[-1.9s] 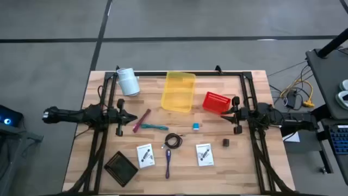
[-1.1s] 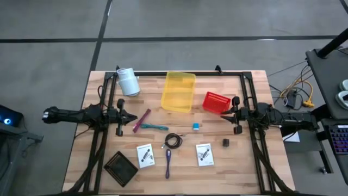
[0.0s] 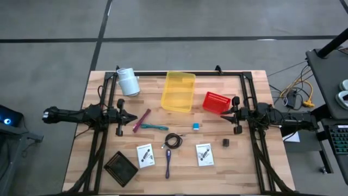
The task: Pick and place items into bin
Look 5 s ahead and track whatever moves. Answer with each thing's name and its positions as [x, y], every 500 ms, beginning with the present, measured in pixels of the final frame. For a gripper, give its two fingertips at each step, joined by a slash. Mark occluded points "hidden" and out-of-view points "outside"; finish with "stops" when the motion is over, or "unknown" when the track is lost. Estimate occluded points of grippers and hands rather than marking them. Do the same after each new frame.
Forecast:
robot's left gripper: [137, 118]/[137, 118] [137, 118]/[137, 118] [137, 118]/[137, 118] [137, 118]/[137, 118] [137, 118]/[137, 118] [137, 117]/[137, 117] [136, 115]/[136, 115] [134, 107]/[135, 112] [138, 109]/[138, 114] stops
robot's right gripper: [220, 116]/[220, 114] [220, 116]/[220, 114] [220, 116]/[220, 114] [220, 116]/[220, 114] [220, 116]/[220, 114] [221, 115]/[221, 113] [224, 112]/[224, 110] [225, 108]/[225, 101] [222, 109]/[221, 101] [214, 111]/[215, 106] [215, 116]/[219, 114]

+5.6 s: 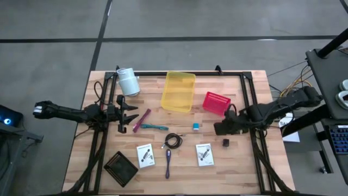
robot's right gripper: [219, 135]/[226, 135] [223, 145]/[231, 145] [223, 142]/[230, 142] [223, 142]/[230, 142] [224, 142]/[229, 142] [223, 142]/[227, 142] [215, 135]/[219, 134] [209, 120]/[213, 119] [212, 103]/[215, 101] [214, 101]/[217, 99] [212, 102]/[214, 98]

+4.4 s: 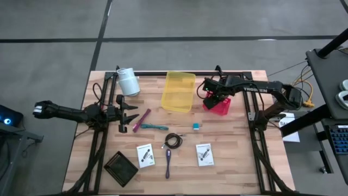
robot's right gripper: [214, 101]/[217, 99] [212, 101]/[214, 98] [211, 102]/[213, 99] [210, 102]/[213, 97] [206, 107]/[208, 103] [199, 120]/[199, 113] [196, 129]/[193, 123] [189, 119]/[194, 117] [193, 124]/[199, 123] [191, 128]/[196, 126] [190, 128]/[195, 127]

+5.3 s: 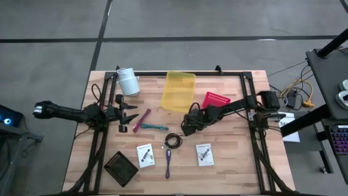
robot's left gripper: [139, 108]/[139, 114] [139, 108]/[139, 114] [139, 108]/[139, 114] [139, 108]/[139, 114] [139, 108]/[139, 114] [139, 108]/[139, 114] [139, 108]/[139, 114] [139, 108]/[139, 114] [140, 109]/[141, 115] [147, 112]/[148, 118] [147, 110]/[149, 114]
robot's right gripper: [191, 130]/[195, 128] [192, 128]/[195, 126] [207, 113]/[210, 111] [218, 106]/[222, 105] [218, 106]/[222, 105] [216, 106]/[222, 105] [200, 100]/[204, 97] [182, 121]/[182, 116] [188, 121]/[188, 115] [184, 114]/[186, 108] [184, 107]/[186, 102]

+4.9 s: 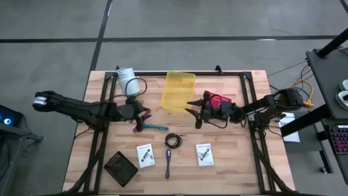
magenta bundled cable: [141, 120] [141, 120] [141, 120] [141, 120] [142, 121] [140, 123] [156, 110] [169, 98] [175, 86] [179, 90] [180, 91]
robot's left gripper: [149, 109]/[151, 114] [135, 117]/[139, 121] [134, 124]/[138, 127] [137, 126]/[141, 129] [136, 128]/[138, 131] [131, 128]/[132, 128] [146, 112]/[146, 112] [167, 93]/[167, 93] [172, 89]/[172, 89] [173, 88]/[174, 90] [169, 99]/[170, 101]
robot's right gripper: [184, 108]/[186, 103] [185, 105]/[186, 101] [185, 105]/[186, 101] [185, 105]/[186, 101] [185, 105]/[186, 101] [185, 105]/[186, 102] [184, 104]/[185, 101] [184, 100]/[185, 97] stops

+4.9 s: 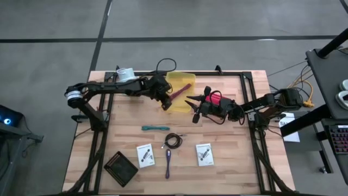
teal bundled cable: [156, 128] [156, 128] [156, 128] [156, 128] [156, 127] [157, 125] [163, 116] [173, 101] [172, 89] [174, 91] [176, 99]
robot's left gripper: [170, 97]/[171, 99] [161, 117]/[161, 120] [157, 127]/[156, 130] [157, 127]/[156, 130] [157, 124]/[157, 127] [158, 125]/[158, 126] [168, 113]/[168, 114] [175, 98]/[175, 99] [173, 85]/[173, 86] [173, 83]/[174, 86] [175, 88]/[177, 92]

